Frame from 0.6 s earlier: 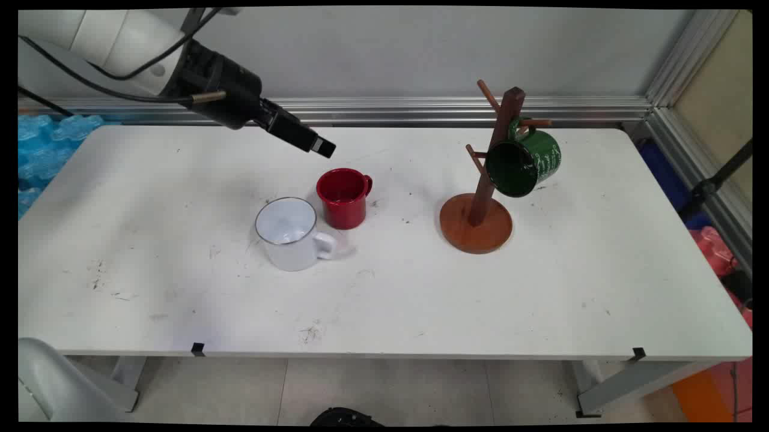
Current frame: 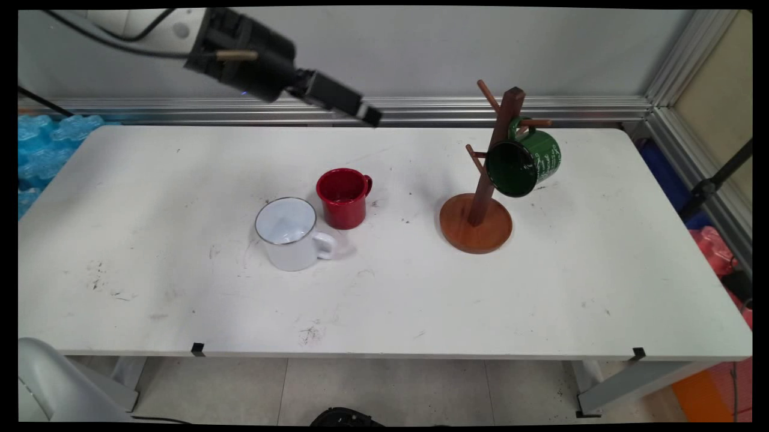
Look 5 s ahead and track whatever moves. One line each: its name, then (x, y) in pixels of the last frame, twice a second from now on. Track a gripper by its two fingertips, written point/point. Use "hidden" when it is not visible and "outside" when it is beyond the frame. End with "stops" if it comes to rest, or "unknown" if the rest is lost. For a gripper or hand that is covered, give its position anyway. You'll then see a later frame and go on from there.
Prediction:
green mug: (523, 161) (523, 161) (523, 161) (523, 161) (523, 161) (523, 161) (523, 161) (525, 161) (528, 161) (531, 156) (536, 148)
black robot gripper: (380, 119)/(376, 119) (452, 102)/(420, 104) (523, 97)/(469, 101) (573, 129)/(513, 131) (584, 164)/(521, 160) (584, 181)/(524, 175) (586, 181)/(528, 175) (575, 179)/(533, 175) (560, 179)/(539, 176) (556, 173)/(545, 171) (561, 163)/(551, 163)

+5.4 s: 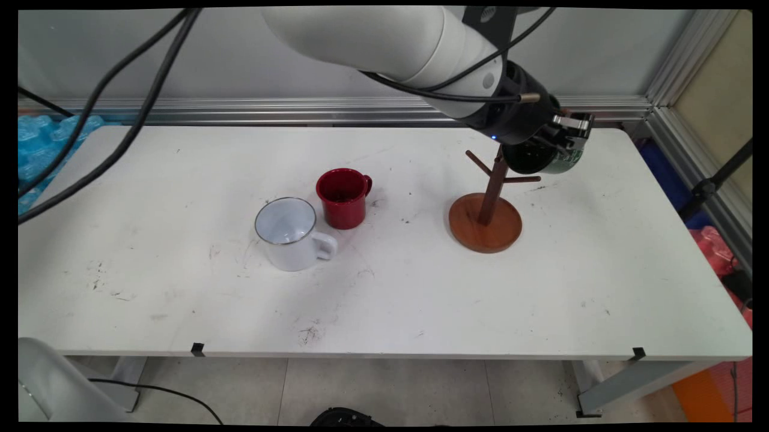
green mug: (546, 139) (559, 134) (569, 133) (537, 145) (479, 165) (439, 189) (413, 216) (386, 243) (365, 262) (345, 280) (329, 290)
black robot gripper: (573, 152)/(562, 152) (587, 146)/(576, 146) (597, 145)/(586, 145) (563, 161)/(553, 160) (500, 186)/(492, 183) (457, 213)/(450, 209) (426, 242)/(421, 237) (396, 272)/(392, 265) (375, 289)/(372, 281) (355, 306)/(352, 298) (338, 317)/(335, 308)

